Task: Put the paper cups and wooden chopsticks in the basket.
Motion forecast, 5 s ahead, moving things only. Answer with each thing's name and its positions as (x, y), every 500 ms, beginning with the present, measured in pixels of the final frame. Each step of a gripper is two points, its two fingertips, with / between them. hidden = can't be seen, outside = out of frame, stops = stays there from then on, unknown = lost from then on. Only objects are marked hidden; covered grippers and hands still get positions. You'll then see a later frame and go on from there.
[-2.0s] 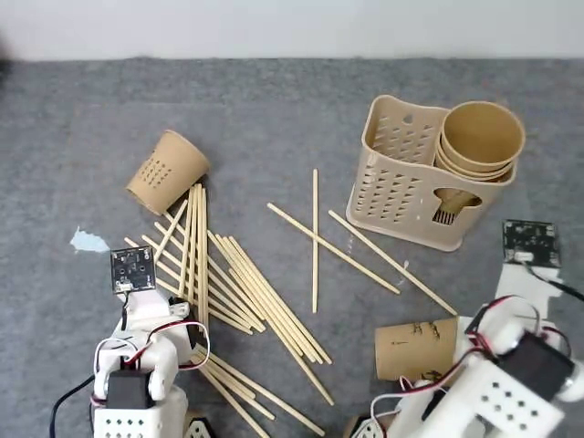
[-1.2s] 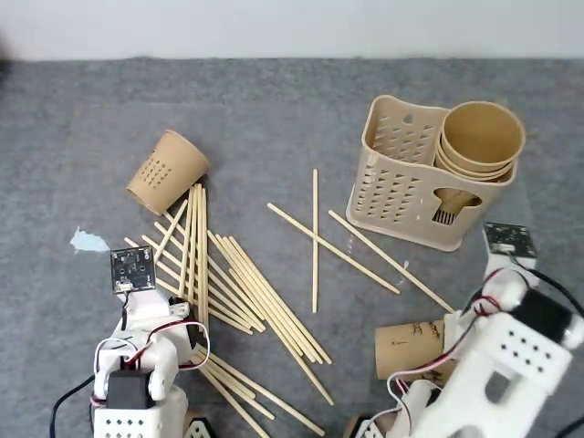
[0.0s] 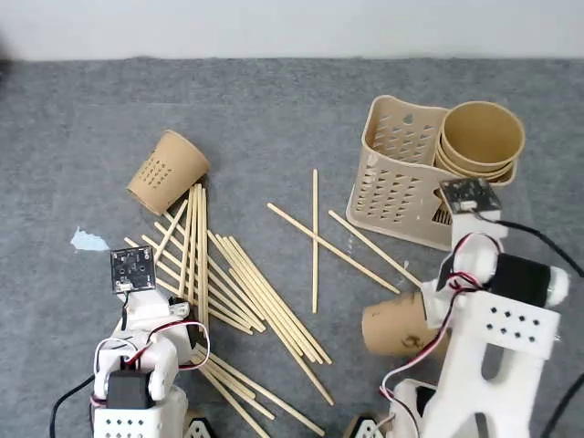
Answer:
brown paper cup: (406, 324) (392, 300) (378, 276) (369, 242) (388, 177) (450, 141) (511, 105) (511, 98) (513, 96) stops
right gripper: (436, 328)/(445, 327) (424, 304)/(434, 301) (413, 280)/(422, 276) (405, 248)/(415, 243) (420, 191)/(431, 184) (462, 156)/(475, 148) (505, 121)/(518, 112) (505, 113)/(518, 103) (506, 110)/(519, 101) (510, 107)/(523, 98) (519, 103)/(536, 90)

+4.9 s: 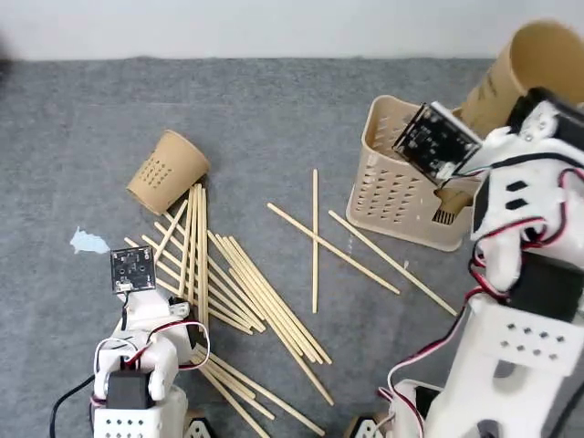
brown paper cup: (522, 83) (488, 127) (481, 142) (481, 142) (481, 142) (481, 142) (480, 144) stops
right gripper: (522, 99)/(536, 90) (508, 121)/(538, 88) (505, 137)/(552, 104) (486, 159)/(517, 145) (469, 184)/(486, 182) (464, 188)/(475, 187) (471, 164)/(482, 162) (475, 156)/(486, 155) (407, 156)/(418, 154) (306, 161)/(316, 156) (281, 172)/(291, 167)

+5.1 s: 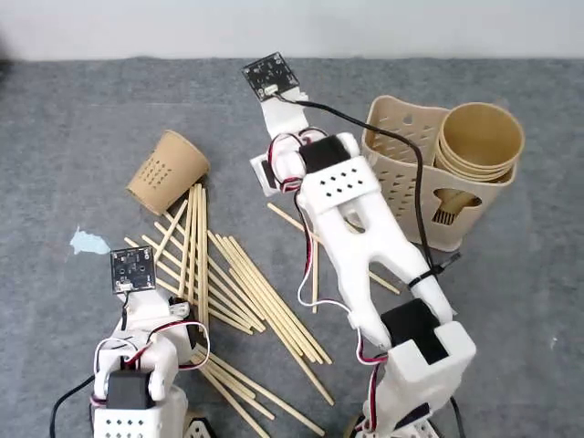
brown paper cup: (169, 172) (169, 172) (169, 172) (169, 172) (169, 172) (169, 172) (169, 172) (169, 172) (170, 174) (166, 167) (156, 129)
left gripper: (173, 301)/(182, 303) (178, 301)/(187, 303) (158, 278)/(168, 279) (138, 254)/(148, 255) (118, 232)/(133, 235) (107, 207)/(130, 217) (132, 171)/(171, 198) (139, 162)/(178, 189) (145, 167)/(182, 196) (144, 165)/(177, 191) (134, 134)/(170, 158)
right gripper: (278, 174)/(288, 170) (283, 195)/(293, 191) (311, 218)/(321, 214) (338, 241)/(349, 236) (352, 256)/(363, 252) (355, 264)/(366, 260) (357, 263)/(367, 259) (357, 263)/(368, 258) (357, 263)/(368, 258) (360, 266)/(371, 261) (386, 280)/(398, 277)

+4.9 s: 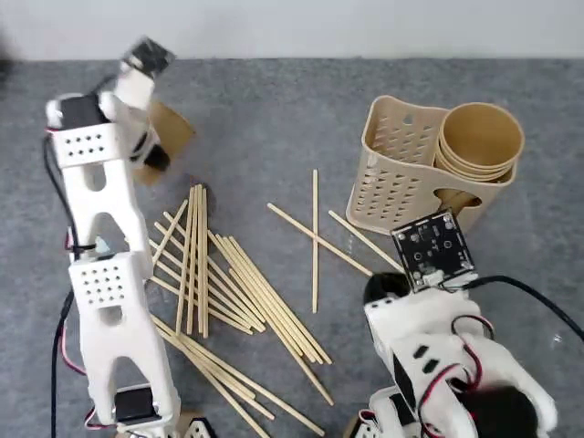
brown paper cup: (153, 140) (165, 87) (285, 71) (400, 63) (482, 87) (503, 103) (505, 104) (502, 101) stops
left gripper: (132, 144)/(166, 168) (140, 95)/(187, 120) (249, 86)/(308, 113) (355, 82)/(423, 112) (438, 99)/(502, 129) (459, 110)/(521, 139) (462, 108)/(524, 137) (460, 104)/(522, 133) (460, 102)/(522, 130) (459, 99)/(522, 127) (459, 97)/(525, 126)
right gripper: (374, 277)/(386, 274) (433, 289)/(444, 288) (456, 295)/(467, 296) (476, 301)/(487, 305) (475, 309)/(487, 310) (455, 303)/(466, 302) stops

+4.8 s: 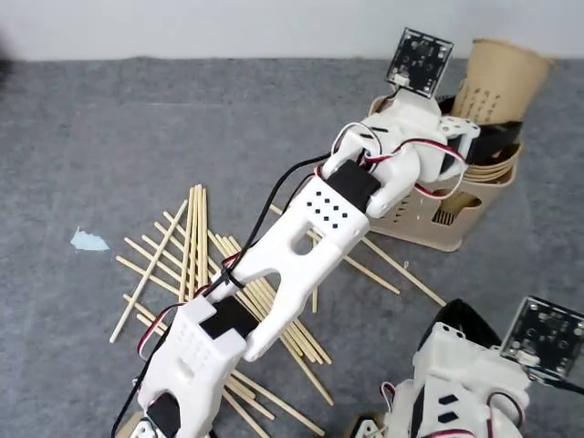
brown paper cup: (499, 98) (502, 102) (504, 104) (504, 104) (501, 103) (497, 103) (496, 105) (496, 113) (488, 128) (482, 142) (482, 142)
left gripper: (458, 98)/(522, 125) (460, 96)/(529, 127) (446, 101)/(508, 127) (431, 115)/(458, 128) (436, 131)/(446, 138) (447, 144)/(457, 151) (461, 151)/(471, 158) (471, 159)/(482, 167) (458, 177)/(468, 184) (395, 135)/(407, 141) (263, 40)/(276, 44)
right gripper: (453, 302)/(464, 301) (453, 302)/(464, 301) (453, 302)/(464, 301) (453, 302)/(464, 301) (453, 302)/(464, 301) (453, 302)/(464, 301) (453, 302)/(464, 301) (453, 302)/(464, 301) (453, 302)/(464, 301) (457, 294)/(468, 293) (478, 245)/(489, 245)

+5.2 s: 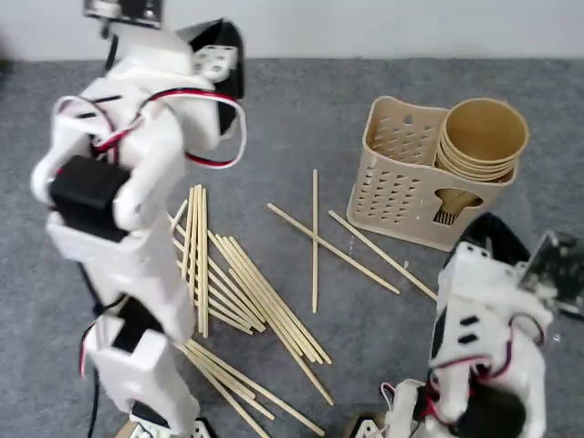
wooden chopstick: (315, 241) (315, 241) (315, 241) (315, 241) (310, 243) (304, 246) (299, 249) (289, 216) (299, 174) (341, 131) (382, 88)
wooden chopstick: (333, 248) (333, 248) (333, 248) (333, 248) (326, 251) (316, 254) (307, 258) (297, 226) (306, 185) (344, 142) (382, 99)
left gripper: (216, 22)/(230, 26) (109, 128)/(121, 132) (96, 232)/(107, 233) (115, 277)/(125, 276) (122, 286)/(132, 285) (126, 289)/(136, 289) (130, 293)/(140, 292) stops
right gripper: (482, 215)/(493, 215) (426, 234)/(438, 234) (365, 267)/(379, 261) (326, 271)/(349, 260) (313, 264)/(333, 255) (304, 257)/(319, 250) (296, 250)/(305, 245) (291, 226)/(299, 222) (303, 190)/(313, 187) (340, 143)/(351, 140) (377, 95)/(389, 93)

